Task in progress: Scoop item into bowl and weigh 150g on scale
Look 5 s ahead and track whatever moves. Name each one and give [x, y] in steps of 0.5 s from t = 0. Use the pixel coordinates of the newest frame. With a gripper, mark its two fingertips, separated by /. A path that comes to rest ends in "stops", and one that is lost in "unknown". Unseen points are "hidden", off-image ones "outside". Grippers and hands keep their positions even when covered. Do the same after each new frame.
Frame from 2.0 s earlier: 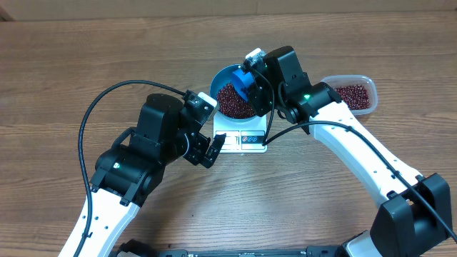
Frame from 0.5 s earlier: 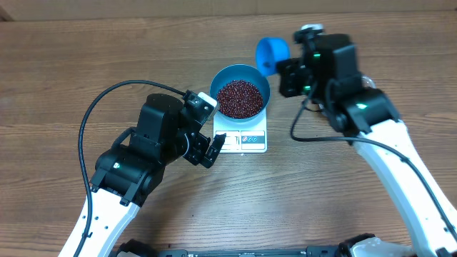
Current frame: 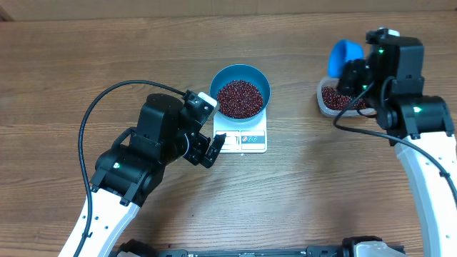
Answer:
blue plastic scoop: [348, 63] [371, 66] [372, 68] [375, 67] [356, 89] [346, 99] [346, 100] stops
robot's right gripper: [346, 69]/[346, 69] [368, 75]/[369, 75] [369, 74]/[370, 74] [372, 75]/[372, 75] [360, 79]/[360, 79] [355, 77]/[362, 86] [351, 73]/[366, 91] [344, 59]/[369, 85] [332, 68]/[352, 97] [329, 86]/[350, 115] [330, 93]/[365, 109]

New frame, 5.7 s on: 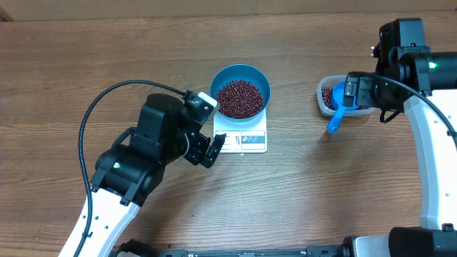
robot's left gripper: [190, 115]/[223, 137] [190, 115]/[223, 137] [190, 115]/[223, 137] [190, 115]/[223, 137] [190, 115]/[223, 137] [187, 118]/[221, 140] [167, 151]/[200, 167] [160, 152]/[194, 168] [147, 147]/[184, 159] [145, 146]/[182, 158] [136, 147]/[175, 155]

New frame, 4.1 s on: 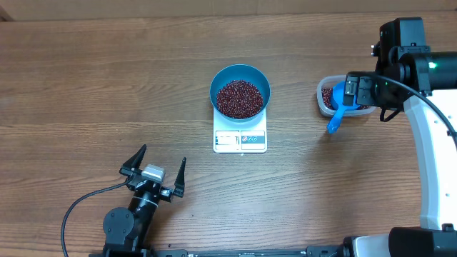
robot's left gripper: [147, 146]/[184, 158] [142, 145]/[180, 156] [135, 147]/[173, 155] [130, 148]/[169, 153] [127, 149]/[166, 152] [123, 149]/[163, 152] stops

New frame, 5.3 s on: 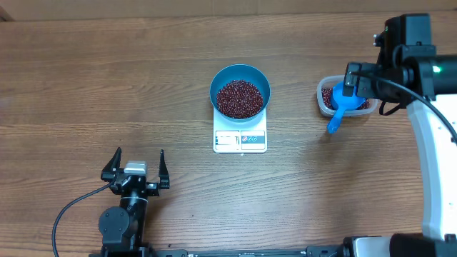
robot's right gripper: [348, 84]/[392, 87] [346, 63]/[390, 66] [332, 89]/[368, 92] [331, 121]/[363, 122] [333, 133]/[364, 136] [330, 141]/[362, 144] [325, 143]/[359, 143] [322, 145]/[355, 143] stops

